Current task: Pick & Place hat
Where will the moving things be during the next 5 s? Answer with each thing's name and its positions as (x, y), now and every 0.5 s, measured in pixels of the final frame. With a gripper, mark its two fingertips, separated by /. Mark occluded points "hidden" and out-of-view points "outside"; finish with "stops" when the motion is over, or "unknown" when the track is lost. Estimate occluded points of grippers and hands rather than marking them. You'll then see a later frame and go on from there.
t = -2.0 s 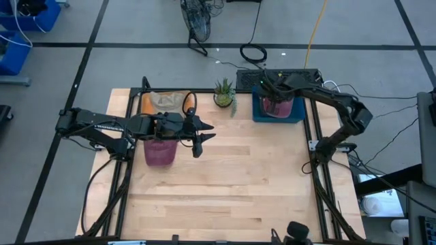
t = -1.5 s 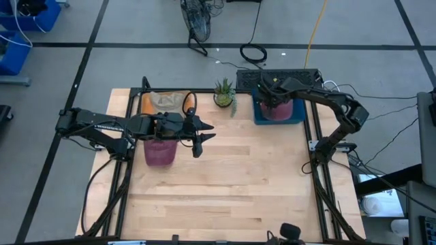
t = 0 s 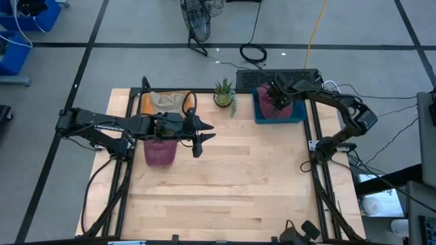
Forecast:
maroon cap: (160, 147) (160, 147) (160, 147) (160, 147) (160, 147) (160, 147) (160, 147) (160, 147) (161, 149) (163, 150) (177, 161)
robot's left gripper: (215, 128)/(216, 134) (215, 128)/(216, 134) (215, 128)/(216, 134) (215, 128)/(216, 134) (207, 132)/(209, 138) (173, 148)/(175, 151) (159, 140)/(165, 149) (155, 139)/(159, 148) (156, 146)/(159, 153) (160, 148)/(162, 152) (177, 161)/(177, 161)
robot's right gripper: (278, 106)/(279, 104) (276, 106)/(278, 105) (276, 99)/(278, 96) (269, 106)/(273, 101) (252, 143)/(252, 136) (256, 162)/(255, 156) (259, 170)/(256, 163) stops

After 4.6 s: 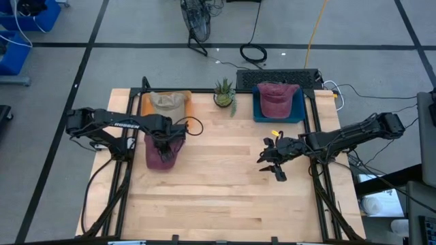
maroon cap: (163, 150) (185, 158) (222, 150) (246, 153) (244, 156) (243, 155) (242, 155) (242, 155) (247, 152) (259, 137) (266, 116)
robot's left gripper: (161, 149)/(163, 153) (186, 160)/(186, 161) (219, 149)/(219, 150) (244, 152)/(244, 153) (228, 149)/(228, 154) (220, 147)/(221, 153) (217, 151)/(217, 157) (216, 152)/(216, 157) stops
robot's right gripper: (259, 170)/(257, 163) (259, 170)/(257, 163) (260, 170)/(259, 163) (264, 173)/(263, 167) (257, 170)/(256, 163) (249, 161)/(249, 154) (239, 154)/(240, 147) (238, 159)/(239, 153) (245, 159)/(245, 159) (262, 139)/(262, 138) (273, 114)/(273, 113)

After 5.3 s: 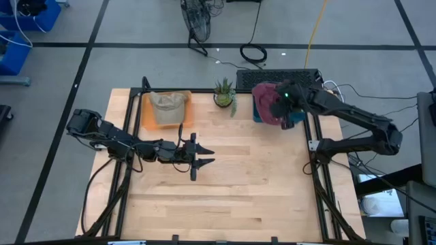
robot's left gripper: (215, 154)/(216, 160) (215, 154)/(216, 160) (215, 155)/(215, 161) (215, 155)/(215, 161) (215, 155)/(215, 161) (215, 155)/(215, 162) (215, 155)/(215, 162) (215, 156)/(215, 162) (215, 157)/(215, 163) (217, 138)/(217, 143) (213, 127)/(214, 133)
robot's right gripper: (272, 107)/(272, 107) (275, 104)/(275, 103) (277, 101)/(277, 101) (276, 99)/(277, 96) (275, 101)/(278, 96) (277, 104)/(280, 102) (276, 111)/(278, 109) (277, 106)/(280, 104) (279, 103)/(281, 100) (268, 118)/(269, 115) (266, 129)/(266, 128)

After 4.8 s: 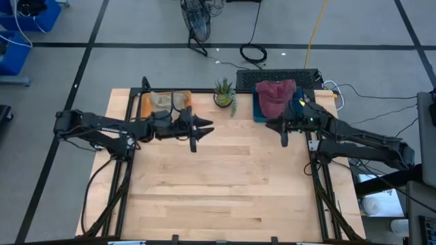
robot's left gripper: (214, 123)/(215, 129) (204, 131)/(207, 135) (173, 129)/(178, 131) (159, 123)/(164, 124) (160, 118)/(165, 119) (160, 126)/(165, 128) (190, 130)/(192, 134) (193, 146)/(194, 151) (179, 148)/(179, 149) (174, 144)/(174, 144) (173, 140)/(173, 141)
robot's right gripper: (266, 123)/(266, 121) (267, 130)/(267, 130) (267, 130)/(267, 130) (267, 130)/(267, 130) (267, 131)/(267, 130) (267, 131)/(267, 131) (267, 133)/(267, 133) (268, 137)/(268, 137) (272, 140)/(272, 140) (278, 144)/(278, 144) (277, 150)/(277, 150)

